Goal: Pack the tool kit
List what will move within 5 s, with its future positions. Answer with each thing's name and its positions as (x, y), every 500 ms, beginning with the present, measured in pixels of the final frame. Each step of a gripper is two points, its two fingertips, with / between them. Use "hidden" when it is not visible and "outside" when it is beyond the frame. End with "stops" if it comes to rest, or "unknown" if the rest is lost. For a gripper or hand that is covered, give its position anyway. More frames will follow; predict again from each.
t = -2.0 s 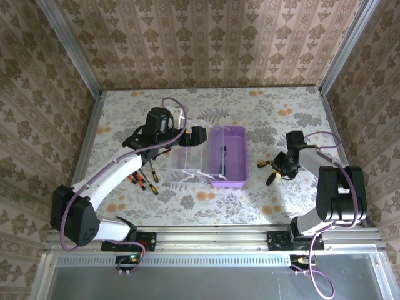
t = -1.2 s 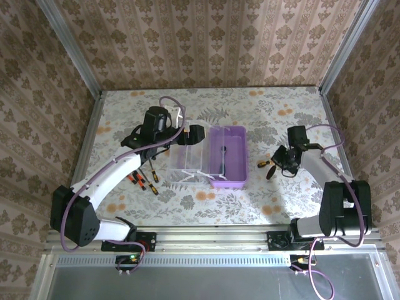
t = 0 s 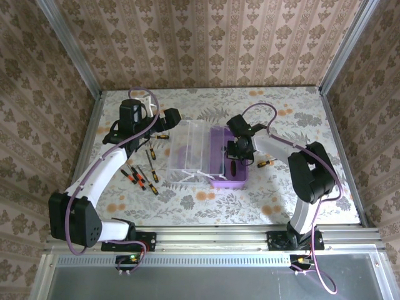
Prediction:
purple toolbox with clear lid: (208, 155) (208, 155) (208, 155) (208, 155) (208, 155) (213, 156) (219, 157) (224, 157) (224, 157) (224, 157) (220, 157)
black-handled ratchet wrench: (234, 161) (231, 161) (230, 161) (230, 161) (230, 161) (235, 162) (241, 163) (246, 164) (246, 164) (246, 164) (243, 164)
silver wrench: (223, 161) (223, 161) (223, 161) (223, 161) (223, 161) (228, 161) (234, 162) (238, 163) (238, 163) (238, 163) (234, 163)
file with yellow-black handle: (271, 161) (271, 161) (271, 161) (271, 161) (271, 161) (273, 161) (274, 160) (276, 159) (277, 159) (277, 158) (263, 150)
robot's left gripper: (162, 120)/(179, 115) (162, 120)/(179, 115) (163, 120)/(179, 115) (164, 121)/(180, 115) (169, 130)/(187, 125) (172, 137)/(192, 134) (177, 140)/(197, 137) (189, 144)/(207, 141) (176, 133)/(195, 129) (174, 132)/(193, 127) (166, 130)/(185, 124)
robot's right gripper: (233, 157)/(234, 157) (231, 157)/(234, 158) (230, 152)/(235, 153) (262, 141)/(272, 145) (271, 154)/(280, 160) (270, 153)/(279, 159) (268, 153)/(277, 159) (269, 155)/(277, 161) (270, 160)/(276, 164) (274, 162)/(276, 163) (264, 152)/(266, 153)

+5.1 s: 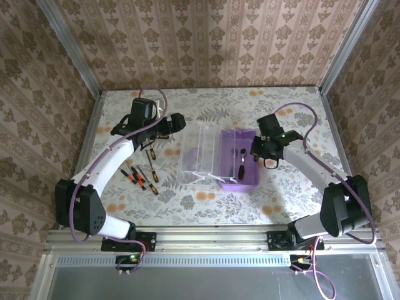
file with yellow-black handle: (259, 148) (237, 149) (219, 152) stops
file with yellow-black handle: (148, 181) (148, 181) (148, 181) (148, 181) (148, 181) (148, 181) (148, 181) hidden hidden hidden (197, 146)
robot's left gripper: (164, 129)/(183, 123) (162, 128)/(180, 121) (162, 127)/(180, 121) (163, 127)/(181, 121) (154, 134)/(173, 127) (144, 170)/(159, 164) (149, 189)/(158, 185) (150, 192)/(155, 190) (150, 186)/(153, 185) (162, 163)/(165, 163) (189, 162)/(191, 163)
robot's right gripper: (257, 150)/(258, 151) (236, 153)/(238, 153) (217, 157)/(219, 158) (215, 153)/(221, 155) (229, 147)/(235, 149) (237, 152)/(243, 153) (239, 155)/(245, 157) (241, 155)/(247, 157) (241, 155)/(247, 156) (228, 148)/(238, 149) (199, 144)/(207, 145)

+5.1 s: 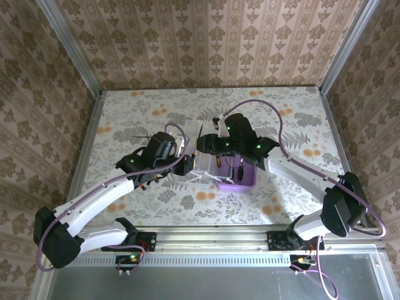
file with yellow-black handle: (197, 146) (203, 143) (221, 140) (226, 145) (218, 150) stops
robot's left gripper: (191, 163)/(193, 163) (192, 161)/(201, 163) (165, 162)/(183, 165) (157, 172)/(174, 173) (154, 171)/(171, 172) (154, 171)/(171, 172) (154, 171)/(172, 172) (154, 171)/(172, 171) (154, 171)/(171, 171) (152, 173)/(169, 172) (137, 178)/(153, 172)
robot's right gripper: (196, 145)/(203, 146) (194, 146)/(195, 146) (225, 134)/(225, 134) (225, 146)/(225, 147) (217, 149)/(219, 149) (216, 148)/(221, 149) (221, 142)/(227, 143) (217, 141)/(220, 142) (219, 146)/(220, 146) (222, 140)/(228, 141) (234, 148)/(243, 149)

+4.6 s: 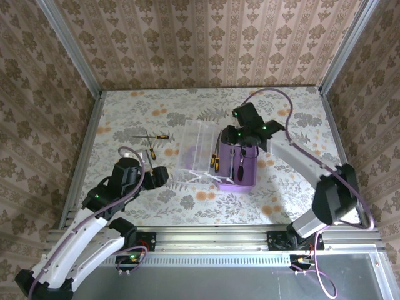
file with yellow-black handle: (152, 167) (152, 167) (152, 167) (152, 167) (152, 162) (154, 154) (185, 151) (206, 154) (213, 152) (221, 151) (225, 154)
robot's left gripper: (146, 173)/(165, 171) (140, 176)/(154, 171) (150, 174)/(160, 172) (153, 176)/(158, 175) (152, 178)/(154, 177) (150, 172)/(153, 172) (185, 167)/(187, 167) (203, 170)/(205, 171) (202, 169)/(209, 172) (169, 156)/(191, 162) (156, 169)/(179, 171)
robot's right gripper: (224, 138)/(230, 139) (236, 151)/(244, 152) (241, 152)/(249, 154) (242, 153)/(250, 154) (242, 153)/(250, 154) (235, 150)/(242, 152) (217, 148)/(225, 149) (208, 146)/(212, 147) (209, 146)/(209, 146) (228, 130)/(229, 131) (224, 142)/(224, 142)

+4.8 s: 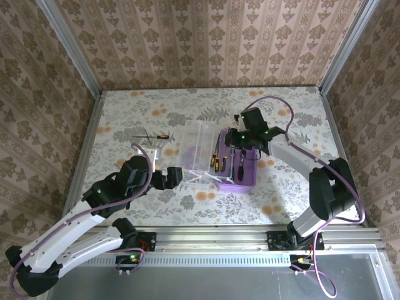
file with yellow-black handle: (151, 145) (151, 145) (151, 145) hidden (151, 145) (151, 145) (150, 142) (151, 132) (171, 137) (198, 135) (215, 135)
robot's left gripper: (157, 167)/(179, 170) (156, 168)/(178, 171) (154, 168)/(176, 169) (142, 167)/(156, 162) (151, 151)/(159, 148) (153, 154)/(156, 153) (151, 155)/(153, 155) (151, 147)/(153, 146) (170, 156)/(172, 156) (192, 151)/(195, 152) (211, 153)/(213, 154)
robot's right gripper: (226, 141)/(226, 141) (220, 142)/(222, 143) (220, 137)/(226, 139) (234, 139)/(241, 141) (237, 149)/(244, 151) (238, 150)/(246, 153) (242, 150)/(250, 152) (238, 144)/(245, 147) (235, 141)/(242, 144) (238, 136)/(245, 140) (239, 129)/(245, 133)

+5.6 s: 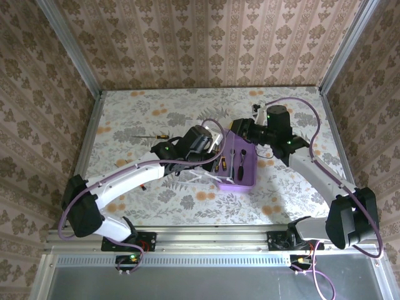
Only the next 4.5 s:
file with yellow-black handle: (222, 139) (225, 143) (229, 146) (233, 149) (231, 151) (230, 154) stops
robot's left gripper: (216, 157)/(218, 158) (214, 156)/(221, 159) (197, 150)/(209, 155) (177, 152)/(189, 156) (176, 153)/(188, 156) (173, 154)/(186, 157) (157, 150)/(180, 152) (138, 144)/(157, 132) (148, 134)/(166, 124) (147, 137)/(165, 128)
robot's right gripper: (229, 126)/(232, 129) (229, 126)/(229, 127) (230, 119)/(231, 119) (231, 131)/(232, 132) (226, 138)/(226, 138) (225, 138)/(231, 139) (229, 130)/(236, 131) (236, 137)/(245, 138) (242, 136)/(254, 139) (241, 131)/(252, 135)

